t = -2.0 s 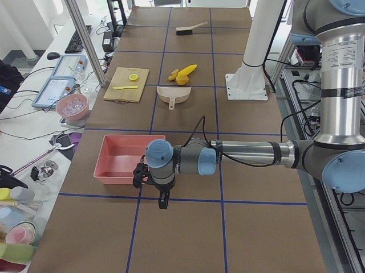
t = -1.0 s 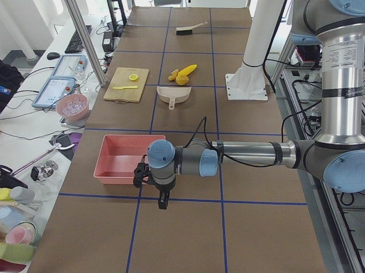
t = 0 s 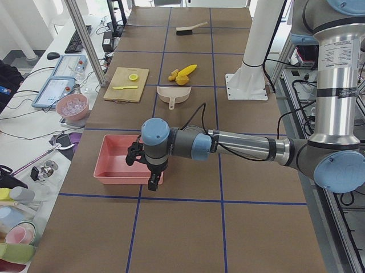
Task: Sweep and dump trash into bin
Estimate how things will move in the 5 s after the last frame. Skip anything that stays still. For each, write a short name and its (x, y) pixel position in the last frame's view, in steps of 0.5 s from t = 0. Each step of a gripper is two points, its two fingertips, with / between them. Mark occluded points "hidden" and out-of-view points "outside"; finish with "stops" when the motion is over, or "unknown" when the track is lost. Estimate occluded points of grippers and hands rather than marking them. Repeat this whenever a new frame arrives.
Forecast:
robot's left gripper: (155, 187)/(161, 168) (131, 139)/(144, 126) (133, 101)/(148, 96) (141, 92)/(156, 89) (153, 88)/(168, 86) (161, 88)/(176, 87) (164, 92)/(178, 91) (167, 97)/(181, 97) (167, 99)/(181, 98) (167, 101)/(180, 99) (166, 102)/(179, 100)
robot's right gripper: (189, 3)/outside (189, 3)/outside (189, 3)/outside (186, 3)/outside (186, 3)/outside (187, 3)/outside (185, 4)/(185, 0) (189, 11)/(189, 7) (195, 18)/(194, 14) (198, 26)/(197, 21) (200, 28)/(200, 24)

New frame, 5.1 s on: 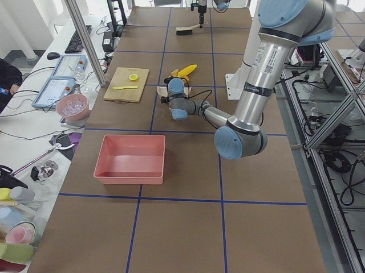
hand brush with black bristles: (188, 30) (187, 29) (187, 29) (186, 35) (184, 42) (184, 50) (187, 57) (189, 64) (190, 70) (189, 74) (188, 77)
yellow toy corn cob: (187, 71) (187, 71) (187, 71) (187, 71) (187, 71) (187, 71) (187, 71) (186, 73) (185, 75) (183, 79) (181, 83)
yellow-brown toy potato: (182, 80) (182, 80) (182, 80) (182, 80) (182, 80) (182, 80) (182, 80) (182, 81) (182, 82) (182, 85) (183, 88)
toy ginger root: (173, 75) (173, 75) (173, 75) (173, 75) (173, 75) (173, 75) (173, 75) (171, 75) (169, 76) (167, 76) (166, 77)
robot's right gripper: (201, 28)/(200, 24) (203, 29)/(202, 26) (203, 29)/(202, 27) (200, 28)/(200, 27) (200, 36)/(200, 35) (202, 48)/(201, 46) (207, 55)/(207, 53) (211, 63)/(211, 61) (210, 70)/(210, 68) (209, 73)/(209, 71) (207, 78)/(208, 76)

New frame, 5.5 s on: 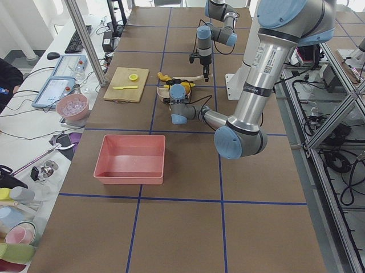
hand brush with black bristles: (187, 80) (181, 70) (175, 61) (170, 65) (167, 69) (171, 75) (171, 75) (171, 74) (171, 72) (172, 51) (177, 36)
toy ginger root: (164, 77) (164, 77) (164, 77) (164, 77) (164, 77) (164, 82) (165, 86) (165, 90) (166, 93) stops
robot's right gripper: (207, 80)/(207, 78) (201, 74)/(201, 73) (196, 59)/(196, 57) (188, 62)/(187, 60) (186, 68)/(185, 66) (191, 75)/(190, 72) (194, 80)/(193, 78) (197, 83)/(197, 81) (192, 72)/(192, 70) (190, 50)/(189, 48) (194, 35)/(194, 33)

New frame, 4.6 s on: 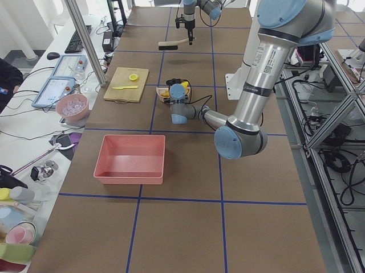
beige dustpan: (173, 95) (172, 95) (171, 95) (171, 93) (167, 90) (156, 89) (144, 88) (132, 87) (124, 92) (126, 107) (127, 123)
hand brush with black bristles: (172, 44) (179, 33) (184, 30) stops
yellow toy corn cob: (179, 86) (178, 87) (177, 86) (176, 84) (171, 83) (159, 83) (146, 82) (133, 81) (124, 88) (123, 113) (121, 138)
yellow-brown toy potato: (183, 90) (182, 90) (182, 90) (181, 88) (181, 86) hidden hidden hidden (134, 86) (135, 103) (135, 121)
toy ginger root: (166, 93) (166, 93) (165, 93) (165, 91) (161, 88) (152, 86) (139, 87) (126, 88) (119, 97) (123, 122) (127, 147)
robot's left gripper: (169, 101)/(181, 100) (171, 101)/(179, 100) (172, 101)/(177, 100) (172, 101)/(177, 100) (171, 97)/(176, 96) (160, 96)/(165, 95) (151, 94)/(156, 93) (141, 94)/(145, 92) (135, 97)/(138, 93) (139, 107)/(141, 101) (146, 123)/(144, 117)
robot's right gripper: (191, 45)/(190, 43) (196, 32)/(195, 30) (200, 30)/(200, 29) (202, 31)/(201, 30) (201, 30)/(201, 29) (199, 28)/(198, 24) (194, 21)/(193, 18) (189, 7)/(187, 3) (188, 2)/outside (189, 2)/outside (188, 7)/(186, 2)

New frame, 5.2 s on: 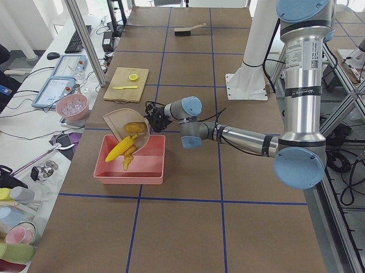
beige dustpan: (128, 129) (129, 127) (130, 125) (131, 123) (132, 113) (133, 102) (138, 99) (145, 98) (162, 96) (174, 95) (175, 93)
yellow toy corn cob: (121, 148) (121, 157) (122, 166) (123, 175) stops
yellow-brown toy potato: (135, 127) (133, 139) (130, 150) (128, 161) stops
toy ginger root: (128, 157) (133, 160) (139, 162) (144, 165) stops
robot's left gripper: (148, 122)/(145, 117) (149, 117)/(144, 113) (149, 116)/(144, 112) (149, 113)/(145, 109) (149, 111)/(149, 105) (147, 111)/(151, 107) (146, 105)/(151, 104) (148, 105)/(154, 105) (168, 106)/(174, 105) (177, 100)/(182, 99) (173, 97)/(178, 97)

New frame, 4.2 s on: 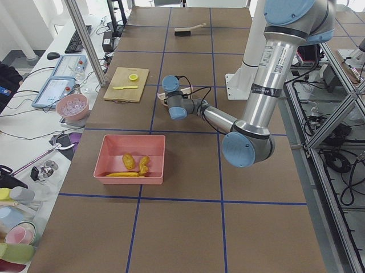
beige dustpan: (174, 96) (175, 94) (176, 92) (177, 92) (178, 93) (180, 94) stops
robot's left gripper: (175, 104)/(180, 102) (176, 97)/(181, 97) (173, 97)/(178, 98) (175, 97)/(180, 97) (177, 98)/(182, 98) (178, 100)/(183, 100) (179, 100)/(184, 100) (180, 100)/(185, 100) (180, 100)/(185, 100) (177, 97)/(190, 98) (175, 96)/(189, 96)

